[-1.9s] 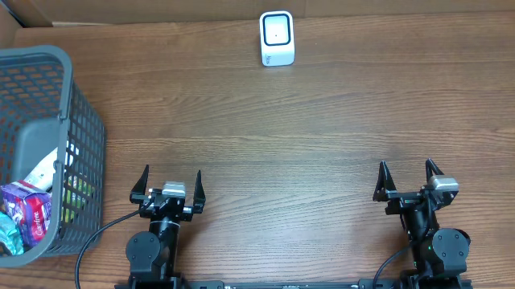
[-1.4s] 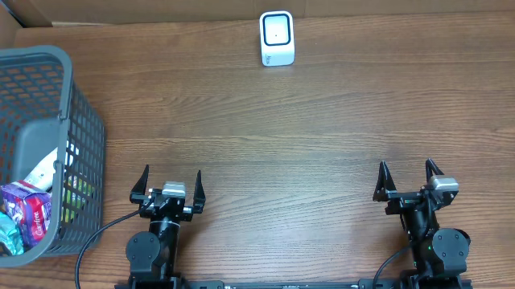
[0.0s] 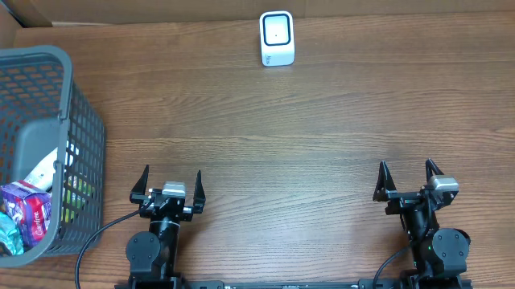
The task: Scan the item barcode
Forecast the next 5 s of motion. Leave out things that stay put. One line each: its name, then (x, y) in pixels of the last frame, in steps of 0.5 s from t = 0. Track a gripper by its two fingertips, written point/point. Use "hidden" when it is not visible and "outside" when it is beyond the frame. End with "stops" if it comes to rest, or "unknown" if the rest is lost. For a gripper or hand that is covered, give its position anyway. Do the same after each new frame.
robot's left gripper: (151, 167)/(195, 172) (151, 167)/(195, 172) (151, 167)/(195, 172) (151, 167)/(195, 172) (151, 168)/(195, 171) (151, 172)/(194, 172) (142, 150)/(188, 150) (144, 111)/(192, 114) (136, 99)/(186, 99) (66, 132)/(109, 109) (2, 191)/(30, 144)
robot's right gripper: (381, 163)/(424, 160) (381, 163)/(424, 160) (381, 163)/(424, 160) (381, 163)/(424, 160) (381, 163)/(424, 160) (379, 165)/(422, 161) (385, 164)/(431, 158) (389, 150)/(439, 141) (371, 120)/(416, 113) (350, 121)/(387, 117) (349, 124)/(385, 121)

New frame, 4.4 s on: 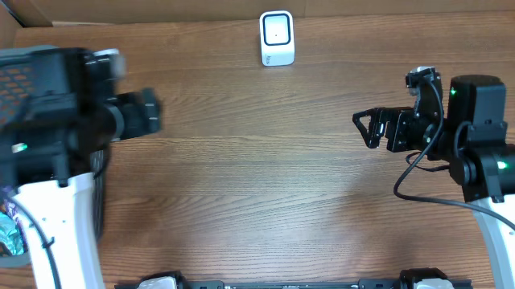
purple pad pack: (27, 211) (27, 211) (27, 211) (26, 211) (24, 211) (13, 179) (38, 87) (127, 77) (238, 137) (290, 148) (299, 146)
teal packet: (8, 234) hidden hidden (8, 234) (8, 234) hidden (27, 232) stops
robot's left gripper: (104, 120)/(147, 107) outside/(31, 138) (8, 209)/(31, 165) (15, 213)/(37, 178) (36, 200)/(37, 200) (11, 175)/(11, 175) outside (195, 64)/(195, 64) (262, 133)/(262, 133) (273, 135)/(312, 138) (170, 85)/(216, 70)
robot's right gripper: (352, 119)/(389, 115) (349, 124)/(385, 121) (350, 127)/(386, 125) (352, 129)/(390, 127) stops

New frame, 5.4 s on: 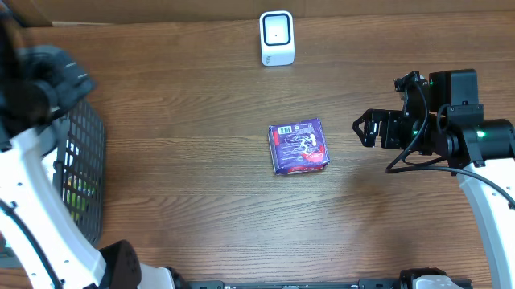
robot's left gripper: (35, 125)/(76, 84) (2, 205)/(22, 159) (32, 232)/(48, 192) (12, 234)/(31, 196) (15, 239)/(36, 200) (18, 241)/(39, 201) (25, 243)/(45, 206) (22, 245)/(41, 209) (24, 246)/(41, 215) (35, 248)/(47, 229) (42, 238)/(43, 237)

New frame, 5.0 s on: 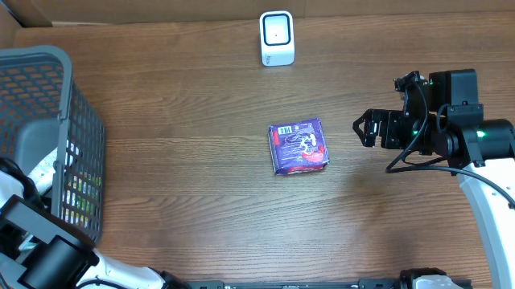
teal packet: hidden hidden (101, 4) (216, 100) (257, 146) stops
robot's left gripper: (42, 238)/(43, 237) outside (116, 38)/(117, 38) (222, 108)/(222, 108) (241, 135)/(268, 140) (196, 65)/(233, 61) (49, 88)/(82, 57) outside/(4, 143) (35, 201)/(54, 166) (51, 204)/(79, 175) (61, 212)/(89, 187)

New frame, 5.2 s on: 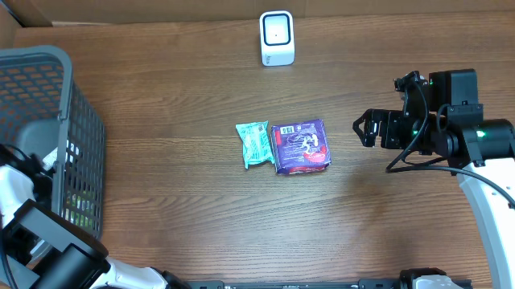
green and yellow pouch: (79, 210) (79, 210) (80, 214) (80, 217) (79, 217) (56, 185) (43, 111) (167, 79) (222, 135) (231, 144) (231, 144)
robot's left gripper: (52, 208)/(83, 181) (20, 178)/(56, 150) (32, 194)/(70, 171) (58, 212)/(93, 197) (81, 203)/(87, 201) (73, 179)/(74, 178) (12, 74)/(14, 74) (177, 66)/(178, 66) (225, 123)/(226, 123) (214, 132)/(250, 126) (161, 71)/(207, 64)

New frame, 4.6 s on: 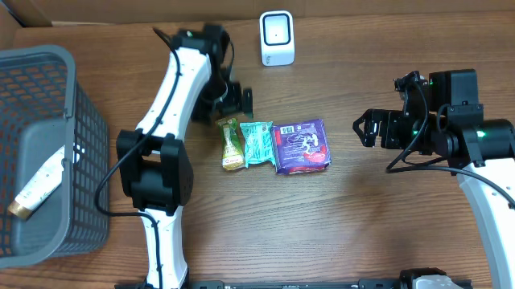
white tube with gold cap: (46, 180) (46, 180) (46, 180) (46, 180) (46, 180) (46, 180) (49, 179) (56, 177) (48, 162) (73, 124) (97, 86)
robot's left gripper: (212, 119)/(249, 113) (130, 70)/(180, 58) outside/(16, 133) (15, 188)/(29, 144) (22, 194)/(31, 155) (37, 194)/(40, 158) (50, 204)/(50, 170) (50, 189)/(50, 187) (46, 159)/(46, 158) (12, 93)/(12, 93) (14, 45)/(14, 44)

